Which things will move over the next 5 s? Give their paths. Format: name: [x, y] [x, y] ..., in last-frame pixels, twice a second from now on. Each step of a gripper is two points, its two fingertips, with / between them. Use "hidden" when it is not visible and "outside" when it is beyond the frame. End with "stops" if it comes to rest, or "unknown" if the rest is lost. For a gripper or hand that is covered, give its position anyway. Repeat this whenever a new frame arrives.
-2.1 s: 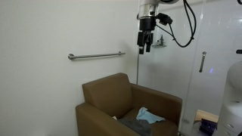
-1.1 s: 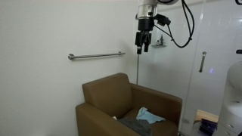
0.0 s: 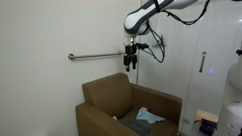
gripper: [134, 69]/[128, 72] [133, 84]/[126, 86] [134, 89]/[125, 91] [134, 93]/[126, 95] [141, 106]/[132, 109] [138, 109]/[129, 111] [138, 110]/[129, 111] [133, 112]/[124, 114] [133, 121]/[124, 123] [135, 128]/[127, 131] [132, 128]/[128, 129]

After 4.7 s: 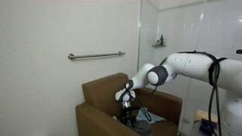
dark grey towel: [135, 128] [135, 127] [134, 126] [131, 121] [128, 117] [129, 112] [132, 109] [136, 110] [132, 111] [123, 103] [114, 97]
gripper: [134, 128]/[127, 130] [132, 128]/[129, 129] [130, 127]/[129, 127] [129, 119]/[128, 119] [127, 110]/[126, 110] [124, 100]/[123, 101] [133, 97]/[132, 97] [136, 98]/[135, 98] [133, 101]/[132, 101] [123, 91]/[122, 92] [113, 84]/[112, 85]

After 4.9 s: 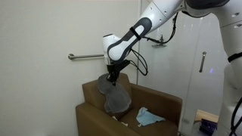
dark grey towel: [115, 96] [111, 102] [108, 108] [105, 113] [104, 115] [103, 117] stops
gripper: [116, 84]/[115, 85] [109, 88]/[108, 89] [107, 95]/[107, 95] [105, 104]/[105, 105] [105, 108]/[105, 109] [104, 107]/[103, 110] [103, 103]/[102, 109] [106, 97]/[104, 102] [116, 93]/[112, 97] [132, 90]/[126, 93] [146, 90]/[140, 92]

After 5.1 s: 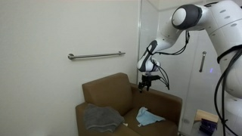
gripper: [147, 91]/[141, 93] [149, 91]/[142, 93] [149, 94]/[143, 96] [146, 96]/[142, 99] [145, 99]/[141, 103] [142, 108]/[139, 112] [142, 108]/[139, 112] [145, 110]/[142, 114] [147, 112]/[145, 115] [147, 113]/[146, 114] [146, 114]/[146, 114]

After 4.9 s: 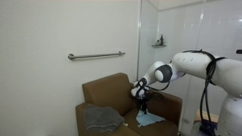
gripper: [146, 114]/[146, 114] [146, 112]/[145, 113] [147, 108]/[144, 112] [149, 107]/[146, 112] [144, 106]/[142, 112] [138, 108]/[137, 113] [142, 110]/[142, 115] [142, 110]/[142, 115] [143, 111]/[143, 115] [143, 112]/[143, 113] [142, 112]/[142, 112]

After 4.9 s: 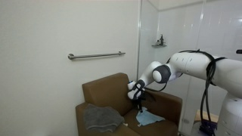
gripper: [142, 112]/[142, 112] [142, 110]/[142, 112] [143, 108]/[143, 113] [143, 108]/[142, 113] [143, 109]/[141, 114] [142, 107]/[139, 113] [145, 108]/[142, 115] stops

